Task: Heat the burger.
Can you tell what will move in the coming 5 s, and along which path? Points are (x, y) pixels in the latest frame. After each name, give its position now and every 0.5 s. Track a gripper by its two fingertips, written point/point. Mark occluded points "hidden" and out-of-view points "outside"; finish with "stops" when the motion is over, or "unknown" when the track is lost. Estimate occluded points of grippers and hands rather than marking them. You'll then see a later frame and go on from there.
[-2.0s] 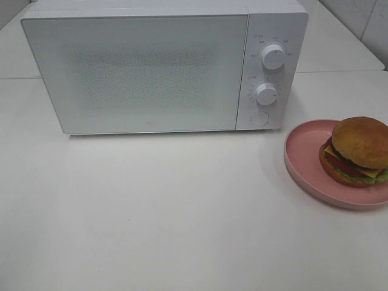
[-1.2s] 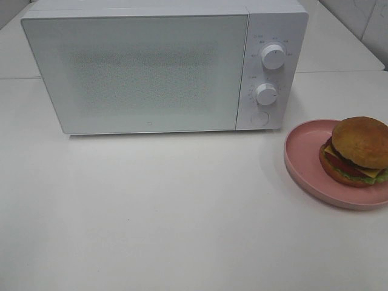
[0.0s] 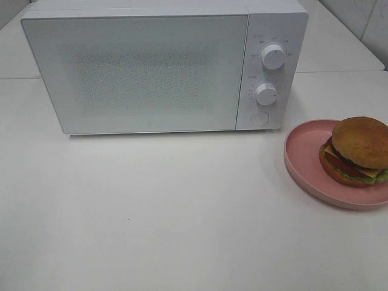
right gripper: outside outside outside outside outside outside (239, 119)/(239, 111) (230, 109)/(232, 100) (233, 105)/(236, 99) (238, 119)/(236, 114) (245, 109)/(244, 102)

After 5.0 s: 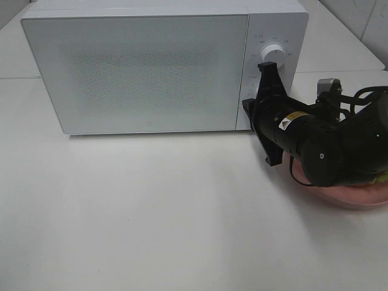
white microwave door: (143, 75) (143, 75) (143, 75) (143, 75) (138, 84) (124, 109) (89, 131) (82, 134) stops
right gripper: (245, 109)/(244, 102) (250, 121)/(249, 116) (253, 123)/(252, 118) (255, 122)/(255, 116) (256, 121)/(255, 116) (255, 120)/(255, 115) (247, 110)/(246, 104) (212, 99)/(216, 75) (190, 136)/(191, 115) (225, 154)/(234, 132) (251, 172)/(261, 153)

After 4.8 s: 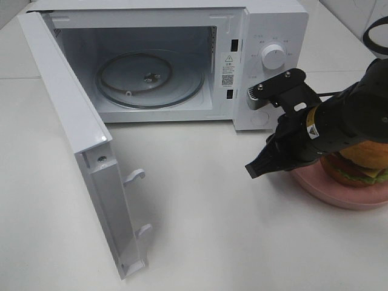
pink plate: (344, 164) (344, 164) (344, 164) (344, 164) (344, 165) (343, 165) (340, 166) (346, 171) (330, 161) (271, 159) (215, 152)
burger: (357, 152) (357, 152) (357, 152) (357, 152) (357, 152) (356, 152) (354, 154) (361, 158) (350, 145) (286, 136) (224, 127)
right gripper: (250, 172)/(267, 154) (253, 171)/(251, 153) (256, 172)/(246, 153) (265, 184)/(268, 161) (277, 194)/(287, 170) (286, 194)/(296, 174) (297, 191)/(301, 178) (309, 198)/(312, 184) (302, 194)/(305, 181) (271, 190)/(273, 174) (240, 171)/(233, 145)

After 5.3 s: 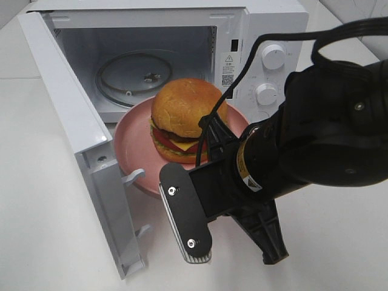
pink plate: (182, 147) (176, 139) (168, 128) (154, 110) (145, 104) (146, 92) (147, 81) (149, 78) (153, 80) (155, 82) (155, 82)
burger: (189, 121) (179, 115) (170, 104) (157, 87) (145, 83) (148, 72) (151, 62) (155, 60) (161, 62) (163, 64) (163, 64)
right gripper: (221, 158)/(208, 124) (215, 150)/(201, 117) (207, 137)/(193, 105) (190, 114)/(177, 83) (175, 107)/(163, 78) (167, 103)/(160, 80) (159, 100)/(157, 82) (152, 102)/(152, 86) (150, 105)/(148, 88) (142, 108)/(148, 89) (134, 108)/(158, 90)

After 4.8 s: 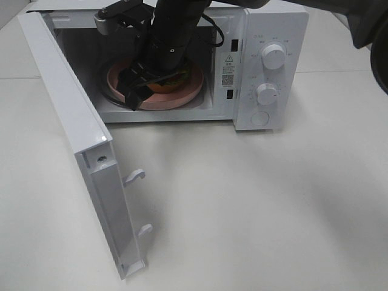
right gripper: (133, 105)/(153, 87) (136, 111)/(166, 94) (139, 117)/(178, 102) (199, 119)/(239, 106) (274, 121)/(314, 110) (348, 123)/(387, 114) outside outside outside outside outside

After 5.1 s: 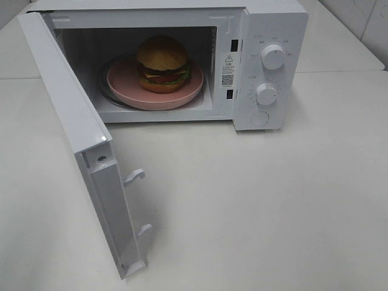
white microwave door: (82, 134) (82, 134) (82, 134) (85, 133) (104, 121) (141, 92) (143, 78) (143, 77) stops
left gripper: outside outside (8, 116)/(9, 107) (27, 115)/(29, 106) (63, 111)/(69, 99) (115, 96)/(118, 85) (161, 87)/(164, 79) (203, 87)/(206, 79) (245, 80)/(248, 73) (236, 91)/(241, 82) (213, 127)/(221, 112)

